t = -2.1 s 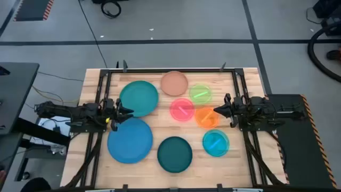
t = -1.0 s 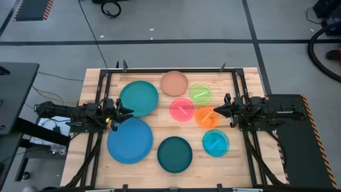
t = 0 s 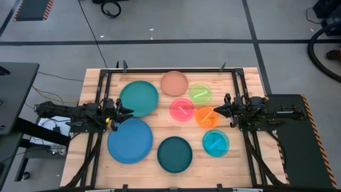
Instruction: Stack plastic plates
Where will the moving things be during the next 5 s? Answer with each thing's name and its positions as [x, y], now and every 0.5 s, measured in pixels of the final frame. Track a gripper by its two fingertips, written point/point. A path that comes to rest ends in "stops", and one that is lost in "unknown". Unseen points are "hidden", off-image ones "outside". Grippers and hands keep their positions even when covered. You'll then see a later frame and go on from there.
robot's left gripper: [134, 111]/[133, 115] [132, 107]/[132, 110] [129, 103]/[129, 108] [132, 107]/[132, 111] [139, 110]/[139, 114] [143, 114]/[144, 117] [145, 112]/[147, 116] [146, 112]/[148, 116] [143, 113]/[145, 115] stops
robot's right gripper: [214, 110]/[214, 110] [214, 110]/[214, 110] [214, 110]/[214, 110] [216, 104]/[216, 104] [218, 97]/[218, 97] [210, 103]/[210, 103] [205, 106]/[205, 106] [199, 109]/[199, 109] [195, 111]/[195, 111] stops

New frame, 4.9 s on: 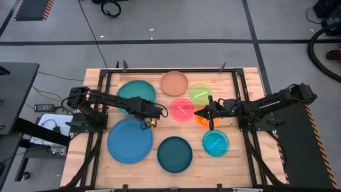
large teal plate: [136, 98] [133, 111] [124, 134] [125, 139] [128, 138] [131, 137] [131, 137] [131, 138] [128, 141] [127, 145] [127, 145]
robot's left gripper: [142, 114]/[142, 114] [139, 130]/[140, 130] [130, 153]/[130, 154] [133, 156]/[133, 157] [138, 154]/[140, 158] [135, 152]/[137, 159] [135, 142]/[136, 147] [136, 136]/[138, 140] [135, 139]/[138, 143] [135, 142]/[138, 146] [145, 142]/[146, 147]
robot's right gripper: [195, 113]/[195, 113] [195, 113]/[195, 113] [194, 103]/[194, 103] [194, 99]/[194, 99] [194, 100]/[194, 100] [194, 103]/[194, 103] stops

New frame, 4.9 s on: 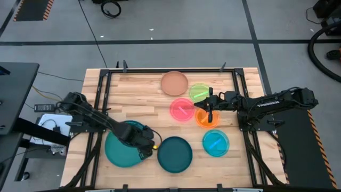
dark teal plate: [175, 155] [175, 155] [175, 155] [175, 155] [174, 154] [175, 152] [173, 148] [168, 141] [157, 137] [148, 135] [142, 135]
robot's left gripper: [144, 142]/[146, 147] [155, 150]/[155, 156] [161, 158]/[158, 163] [162, 160]/[158, 164] [161, 160]/[158, 162] [160, 160]/[160, 160] [161, 158]/[161, 159] [158, 153]/[157, 154] [148, 153]/[147, 153] [141, 152]/[141, 152] [136, 151]/[136, 152]

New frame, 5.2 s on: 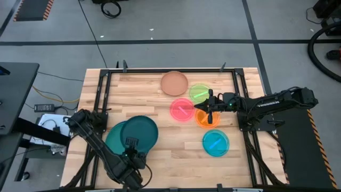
dark teal plate: [139, 135] [134, 138] [129, 142] stops
robot's left gripper: [134, 152]/[134, 152] [128, 153]/[128, 153] [127, 158]/[127, 159] [127, 158]/[127, 161] [129, 158]/[129, 162] [141, 153]/[141, 157] [154, 143]/[153, 148] [165, 128]/[164, 132] [166, 108]/[165, 112] [165, 98]/[165, 102] [165, 92]/[164, 95]
robot's right gripper: [195, 106]/[195, 106] [195, 106]/[195, 106] [195, 106]/[195, 106] [195, 106]/[195, 106] [195, 106]/[195, 106] [195, 106]/[195, 106] [195, 106]/[195, 106] [195, 114]/[195, 114] [196, 121]/[196, 121] stops

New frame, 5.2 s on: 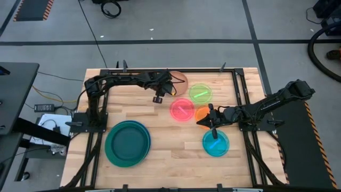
salmon-brown plate: [174, 83] [174, 83] [171, 81] [169, 79] [166, 84] [158, 97] [148, 111] [138, 126] [133, 134] [131, 137] [130, 140]
robot's left gripper: [166, 90]/[165, 93] [165, 90]/[163, 93] [162, 90]/[161, 92] [162, 91]/[162, 92] [160, 94]/[160, 95] [154, 111]/[154, 112] [149, 126]/[149, 126] [144, 139]/[144, 140] [139, 151]/[139, 152] [138, 156]/[138, 157] [137, 154]/[140, 158]
robot's right gripper: [197, 123]/[197, 123] [197, 123]/[197, 123] [197, 124]/[197, 124] [197, 124]/[197, 124] [197, 123]/[197, 123] [196, 119]/[196, 119] [195, 114]/[195, 114] [194, 108]/[194, 108] [194, 101]/[194, 101] stops

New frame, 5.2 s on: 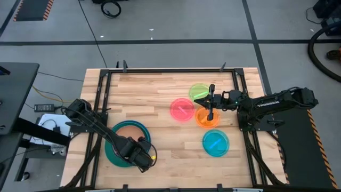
small translucent pink plate: [182, 110] [182, 110] [182, 110] [182, 110] [182, 110] [182, 110] [182, 110] [180, 107] [172, 111] [165, 119] [160, 123]
robot's left gripper: [139, 154]/[142, 158] [146, 149]/[148, 153] [153, 141]/[155, 145] [163, 130]/[163, 135] [172, 125]/[171, 129] [175, 115]/[174, 119] [174, 115]/[173, 119] [173, 118]/[173, 118] [167, 121]/[167, 122] [161, 130]/[161, 130] [153, 138]/[153, 139]
robot's right gripper: [194, 101]/[194, 100] [194, 101]/[194, 101] [194, 108]/[194, 108] [195, 117]/[195, 117] [197, 123]/[197, 123] [198, 126]/[198, 126] [199, 127]/[199, 127] [199, 127]/[199, 127] [199, 126]/[198, 126] [196, 116]/[196, 116] [195, 103]/[195, 103]

